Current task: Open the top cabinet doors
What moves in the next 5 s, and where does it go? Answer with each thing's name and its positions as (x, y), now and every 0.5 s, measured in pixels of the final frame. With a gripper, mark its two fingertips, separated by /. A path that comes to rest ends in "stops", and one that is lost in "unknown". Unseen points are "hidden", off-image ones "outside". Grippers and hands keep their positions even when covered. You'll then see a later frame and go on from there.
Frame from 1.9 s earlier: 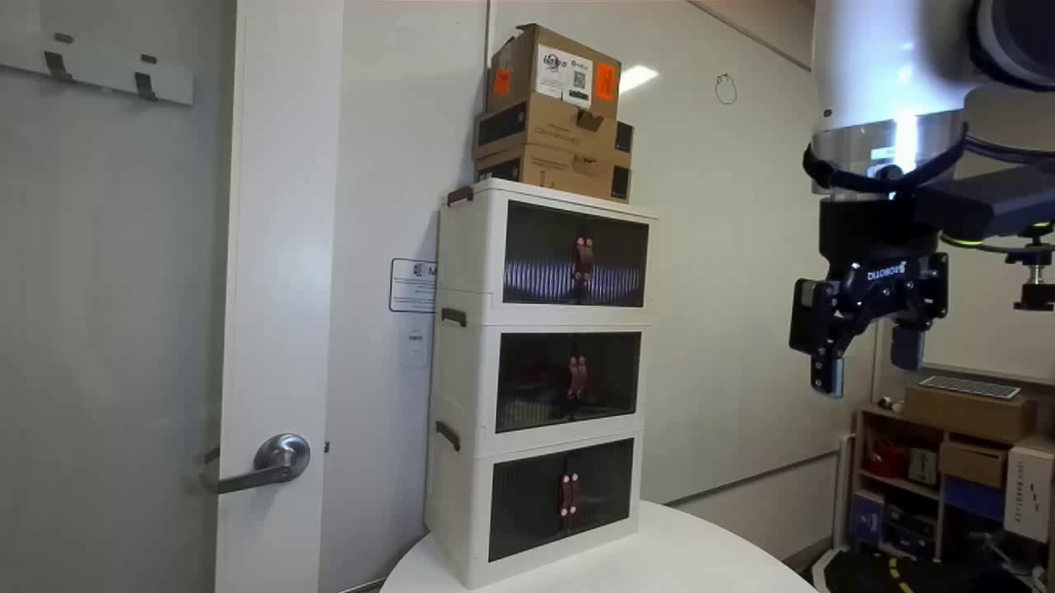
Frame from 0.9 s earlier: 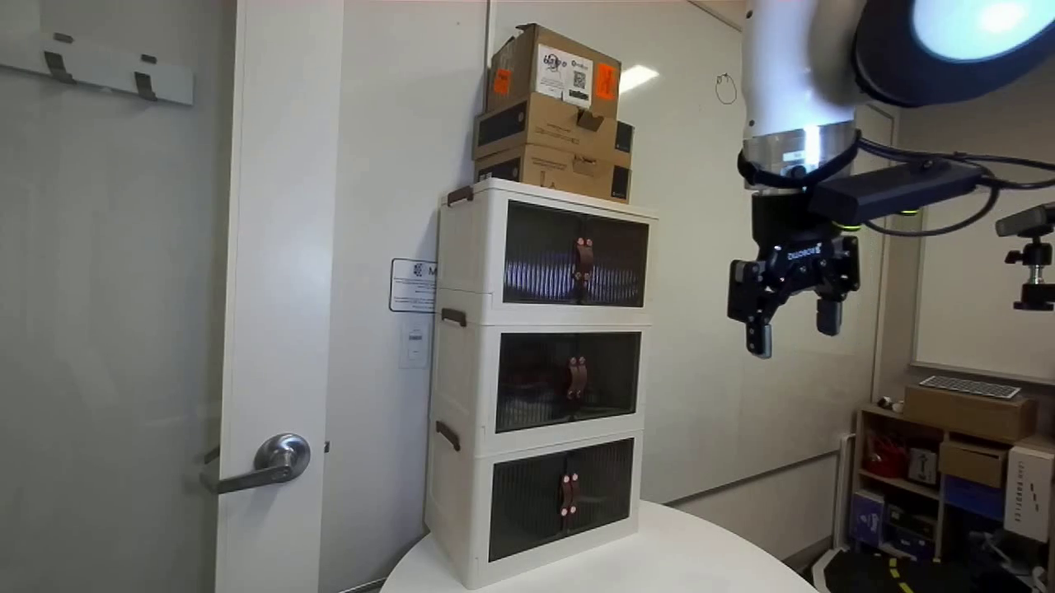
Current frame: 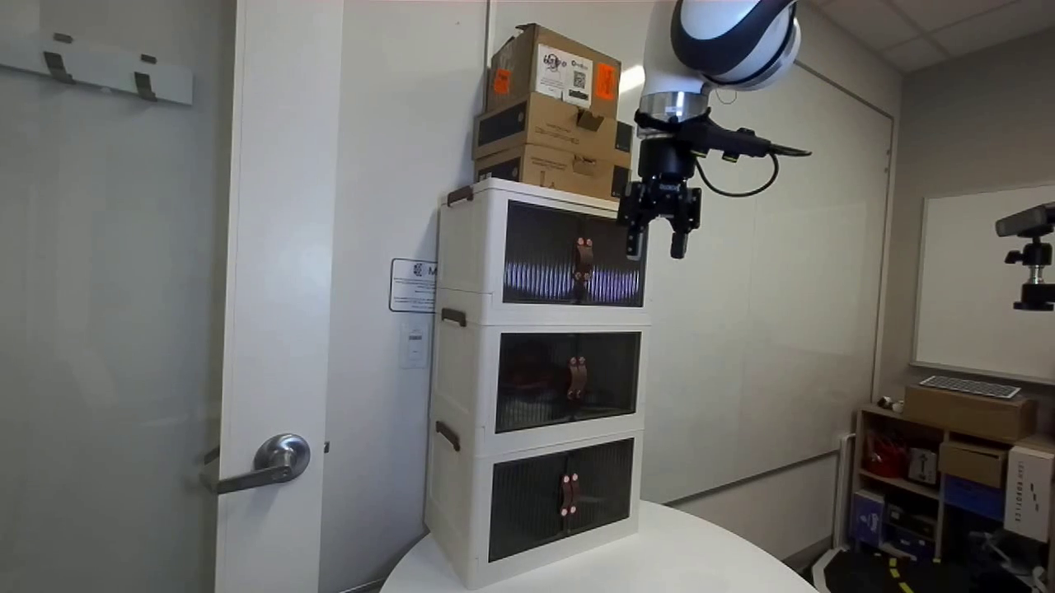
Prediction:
gripper: (676, 258)/(636, 261) (623, 255)/(594, 244) (626, 252)/(605, 244) (635, 255)/(614, 248) (633, 255)/(612, 248) (619, 253)/(599, 248) (609, 263)/(589, 253) (611, 257)/(593, 245) (603, 250)/(590, 236) (603, 261)/(593, 246) (594, 263)/(586, 247)

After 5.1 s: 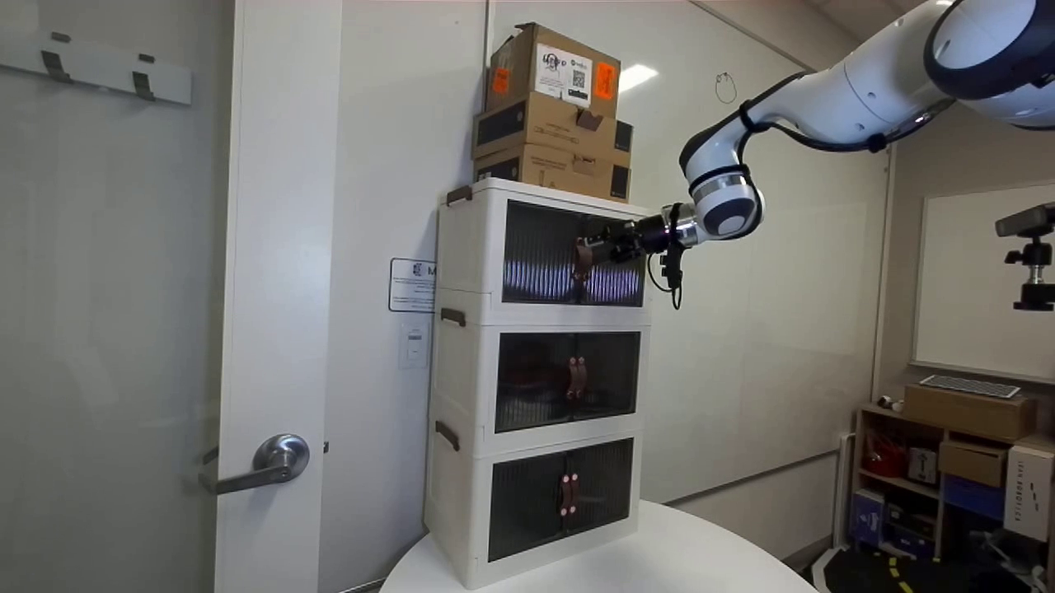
gripper: (593, 263)/(585, 247) (586, 262)/(580, 246) (585, 261)/(580, 244) (580, 261)/(578, 243) (581, 261)/(582, 243) (588, 263)/(592, 246) (598, 265)/(601, 250) (610, 262)/(610, 251) (629, 262)/(624, 252) (665, 258)/(648, 257) (709, 236)/(680, 238)

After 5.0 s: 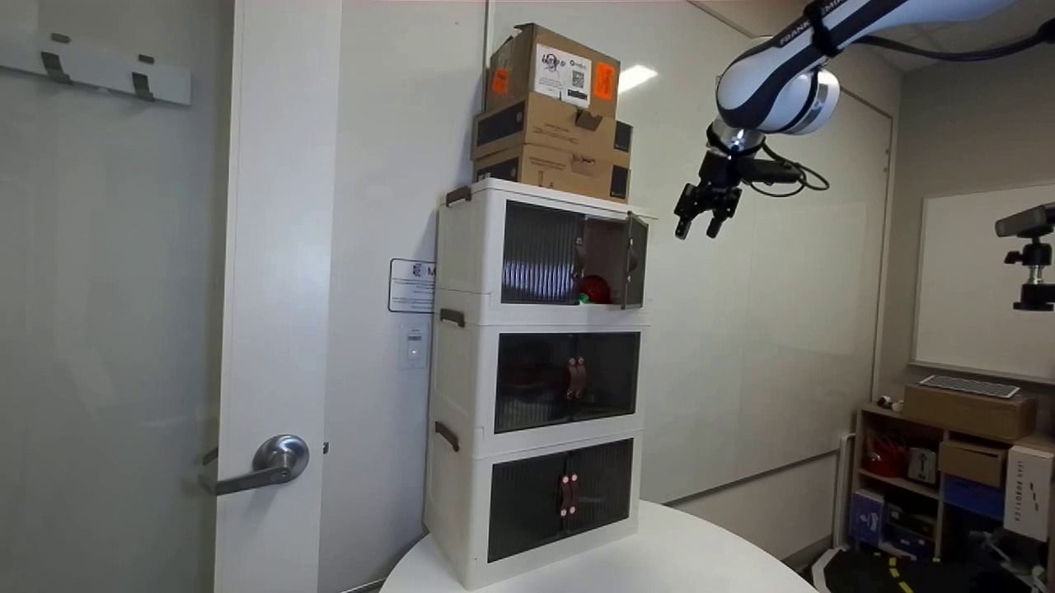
right-hinged tinted cabinet door: (635, 260) (635, 260) (635, 260) (635, 260) (636, 260) (640, 261) (657, 263) (674, 266) (677, 266) (668, 264) (659, 262)
gripper: (709, 236)/(680, 238) (692, 195)/(659, 197) (674, 197)/(638, 204) (658, 198)/(619, 203) (658, 218)/(618, 225) (680, 215)/(640, 227) (703, 211)/(663, 226) (728, 221)/(689, 237) (751, 224)/(712, 240) (753, 179)/(714, 196) (731, 135)/(690, 147)

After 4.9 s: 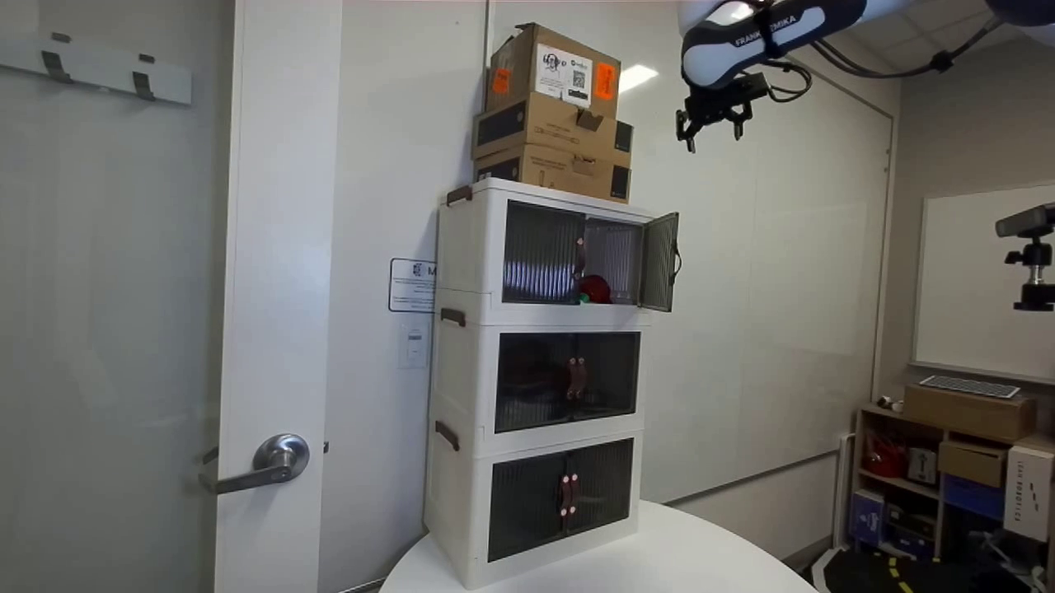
gripper: (736, 136)/(695, 149) (676, 152)/(637, 159) (634, 176)/(597, 183) (612, 203)/(577, 219) (615, 217)/(577, 239) (612, 243)/(571, 259) (601, 258)/(561, 269) (610, 255)/(571, 265) (618, 254)/(580, 264) (620, 247)/(582, 255) (620, 247)/(583, 255)

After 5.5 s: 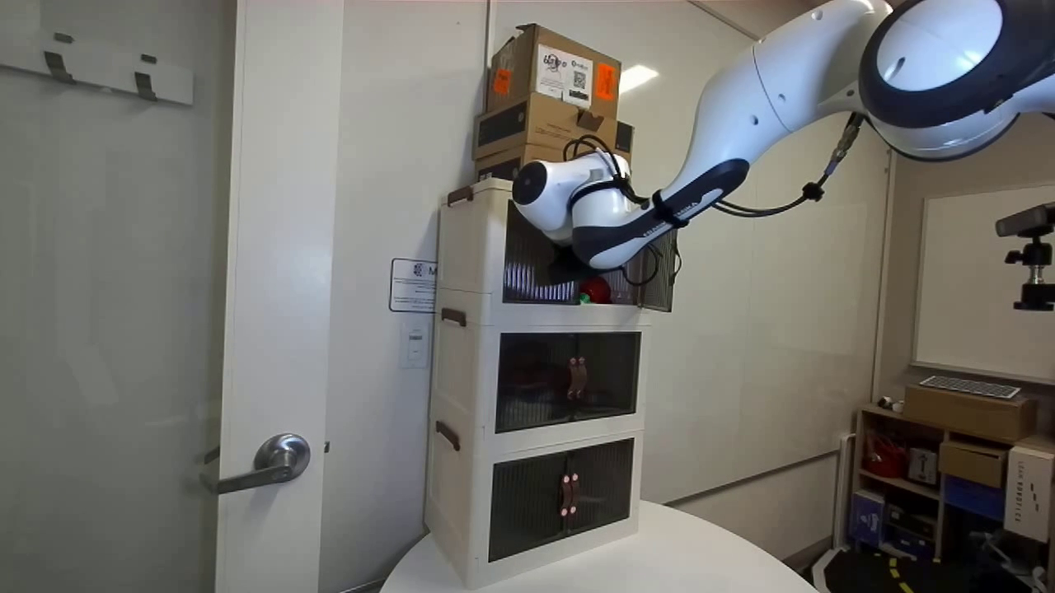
gripper: (620, 249)/(583, 258) (620, 253)/(583, 262) (622, 254)/(585, 264) (624, 254)/(587, 263) (635, 253)/(597, 264) (643, 248)/(603, 259) (636, 242)/(589, 252) (606, 245)/(552, 248) (584, 270)/(523, 272) (583, 288)/(519, 289) (676, 308)/(632, 334)

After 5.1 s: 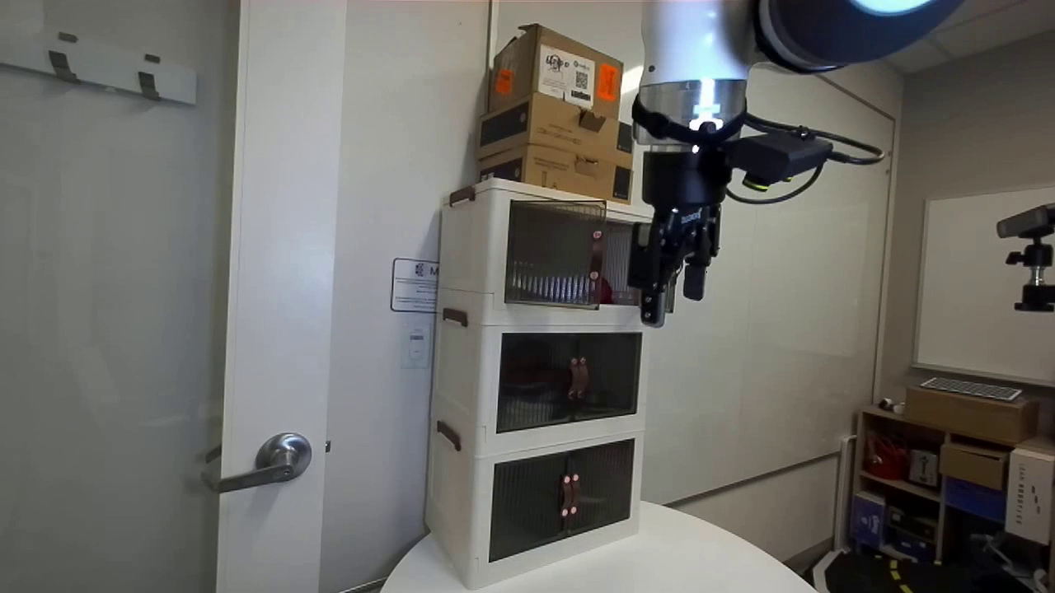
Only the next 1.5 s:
gripper: (686, 297)/(647, 323) (721, 230)/(696, 243) (718, 194)/(696, 188) (699, 193)/(677, 178)

